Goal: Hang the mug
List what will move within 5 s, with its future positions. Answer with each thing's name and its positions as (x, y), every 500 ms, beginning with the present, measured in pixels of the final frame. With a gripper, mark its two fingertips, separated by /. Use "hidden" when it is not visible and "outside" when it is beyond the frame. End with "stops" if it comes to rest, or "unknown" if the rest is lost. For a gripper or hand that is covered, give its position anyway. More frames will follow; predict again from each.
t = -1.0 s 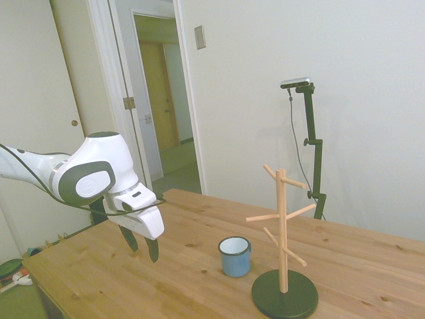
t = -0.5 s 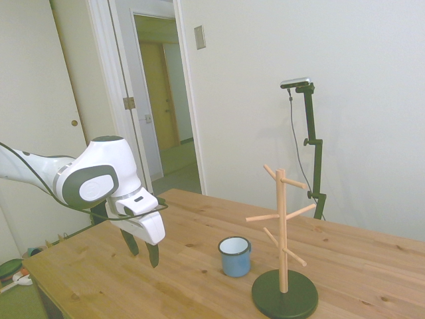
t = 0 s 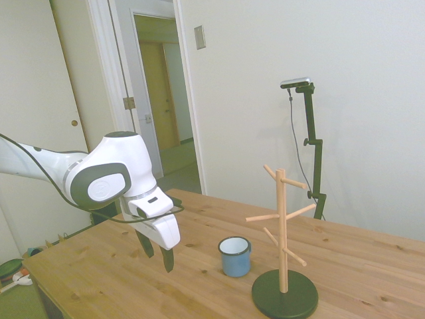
gripper: (169, 267)/(151, 255) (196, 259)/(177, 246) (215, 242)/(195, 231) (227, 237)/(208, 226) (229, 237)/(210, 227) (225, 241)/(207, 230) (224, 249)/(207, 237) (224, 249)/(210, 239) (222, 248)/(216, 243) (218, 247)/(218, 247) (227, 248)/(227, 248)

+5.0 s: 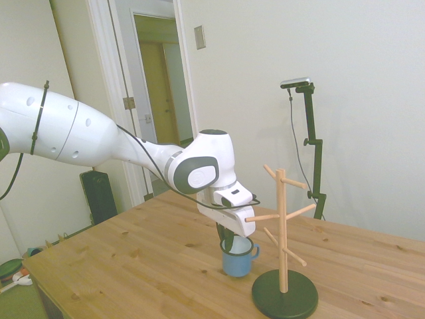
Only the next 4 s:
blue enamel mug: (238, 256) (236, 245) (240, 241) (242, 239) (242, 238) (243, 240) (246, 243) (250, 247) (256, 260)
gripper: (227, 248)/(227, 248) (226, 238)/(226, 238) (229, 234)/(229, 234) (232, 231)/(232, 231) (232, 230)/(232, 230) (233, 231)/(233, 231) (236, 233)/(236, 233) (233, 235)/(233, 235) (235, 238)/(230, 234)

